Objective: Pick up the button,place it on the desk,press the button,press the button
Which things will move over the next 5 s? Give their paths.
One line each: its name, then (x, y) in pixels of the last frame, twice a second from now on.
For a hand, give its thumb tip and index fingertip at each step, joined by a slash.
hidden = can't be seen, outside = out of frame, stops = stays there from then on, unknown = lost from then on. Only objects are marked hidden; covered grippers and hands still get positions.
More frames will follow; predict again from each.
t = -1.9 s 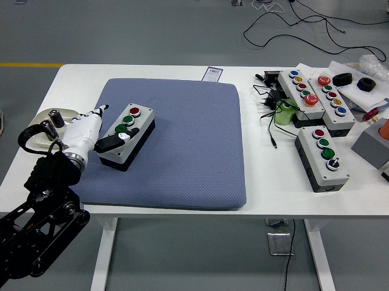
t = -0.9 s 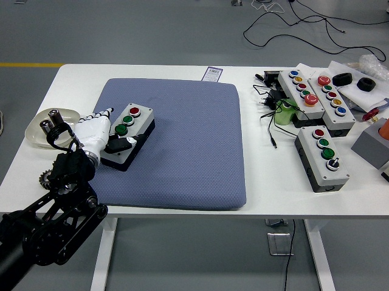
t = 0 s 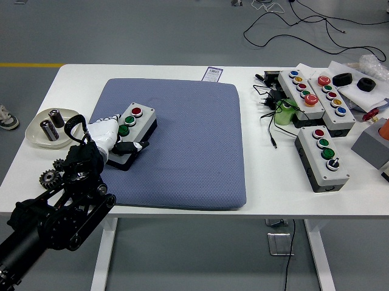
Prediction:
grey push-button box: (129, 136) (128, 135) (126, 134) (129, 136) (137, 142) (139, 153) (138, 158) stops
white and black robot hand: (148, 144)/(120, 116) (146, 141)/(118, 118) (142, 140)/(115, 118) (142, 140)/(118, 119) (147, 144)/(130, 123) (146, 157)/(136, 132) (145, 163)/(138, 136) (145, 161)/(135, 139) (139, 140)/(145, 120) (128, 104)/(136, 72) (153, 119)/(148, 81)

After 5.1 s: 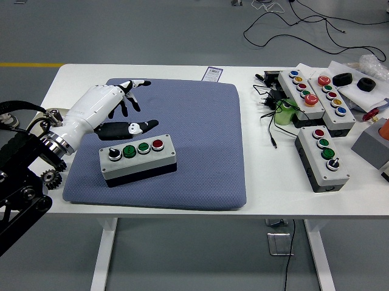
white and black robot hand: (157, 122)/(150, 83) (157, 138)/(148, 129) (154, 157)/(146, 147) (152, 162)/(143, 150) (158, 150)/(150, 141) (167, 149)/(159, 140) (164, 153)/(156, 144) (135, 96)/(129, 92) (82, 78)/(83, 78) (47, 91)/(56, 93) (50, 102)/(63, 102)

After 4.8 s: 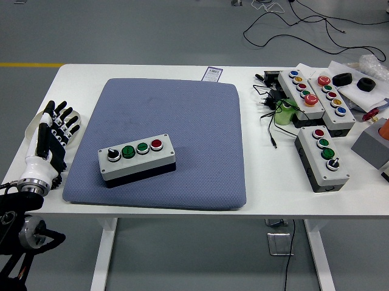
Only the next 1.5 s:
white and black robot hand: (52, 102)/(65, 103) (47, 101)/(61, 101) (49, 96)/(66, 95) (45, 95)/(63, 94)

